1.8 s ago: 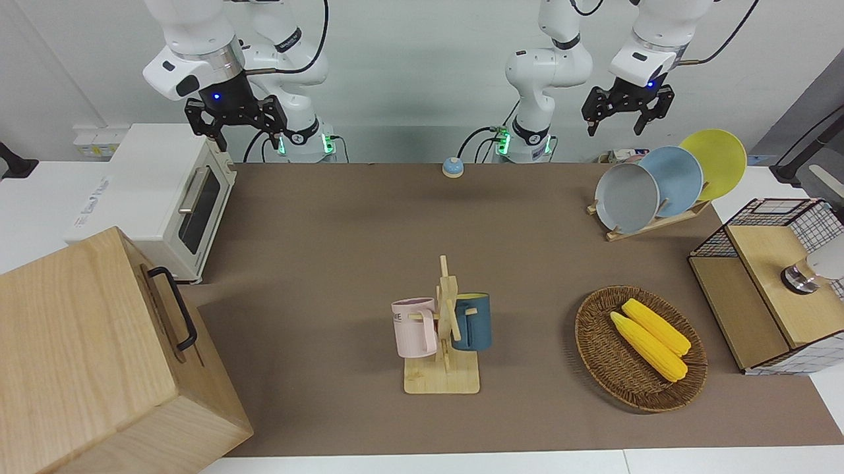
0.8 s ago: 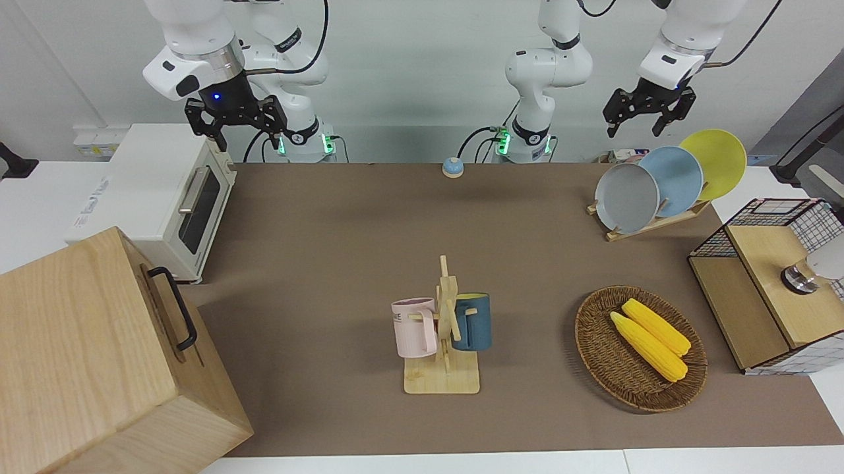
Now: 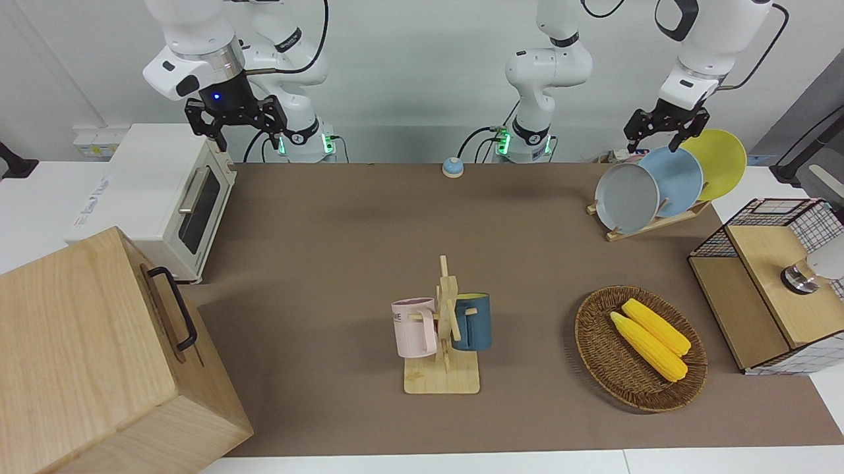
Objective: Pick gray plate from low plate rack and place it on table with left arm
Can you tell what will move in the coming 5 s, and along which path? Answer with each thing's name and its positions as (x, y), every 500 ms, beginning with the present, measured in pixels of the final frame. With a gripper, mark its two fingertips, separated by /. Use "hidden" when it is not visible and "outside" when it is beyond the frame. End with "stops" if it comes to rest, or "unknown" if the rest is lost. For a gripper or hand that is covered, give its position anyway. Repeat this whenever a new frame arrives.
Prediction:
gray plate: (626, 198) (626, 198) (626, 198) (626, 198) (626, 198) (624, 198) (625, 197) (629, 192) (639, 179) (640, 160) (616, 151)
robot's left gripper: (632, 152)/(670, 151) (627, 163)/(664, 162) (627, 171)/(663, 170) (622, 182)/(658, 180) (619, 185)/(654, 183) (628, 188)/(643, 187) (635, 188)/(640, 187) (637, 185)/(642, 184) (652, 164)/(657, 164) (653, 145)/(657, 145) (627, 140)/(631, 140)

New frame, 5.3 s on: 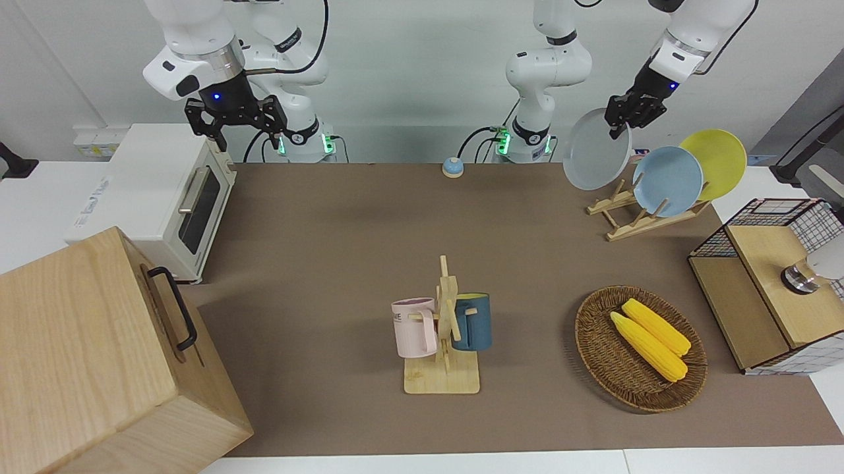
gray plate: (597, 149) (571, 154) (548, 161) (542, 176) (541, 187) (541, 198) (540, 205) (534, 209) (527, 213) stops
robot's left gripper: (610, 138)/(614, 138) (582, 143)/(586, 144) (563, 156)/(566, 157) (557, 173)/(560, 175) (550, 190)/(553, 192) (556, 200)/(558, 202) (556, 203)/(559, 205) (552, 203)/(565, 212) (552, 206)/(577, 217) (582, 187)/(616, 192) (605, 153)/(644, 158)

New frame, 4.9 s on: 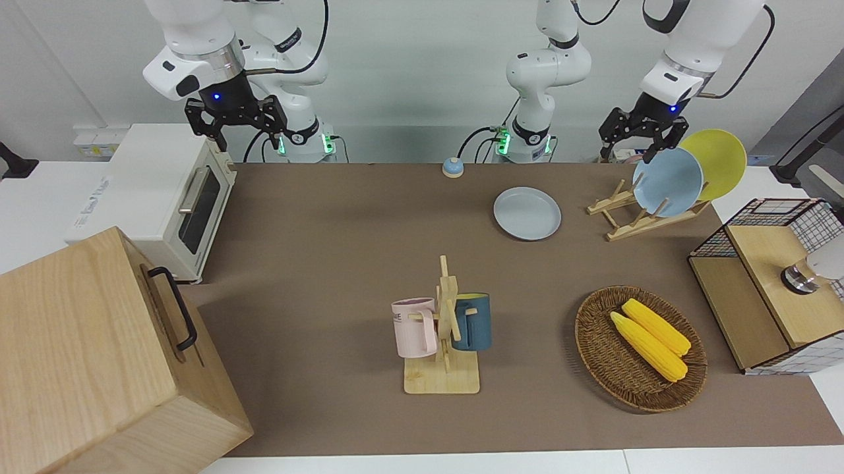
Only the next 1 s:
robot's left gripper: (605, 157)/(644, 162) (610, 145)/(652, 148) (614, 147)/(656, 148)

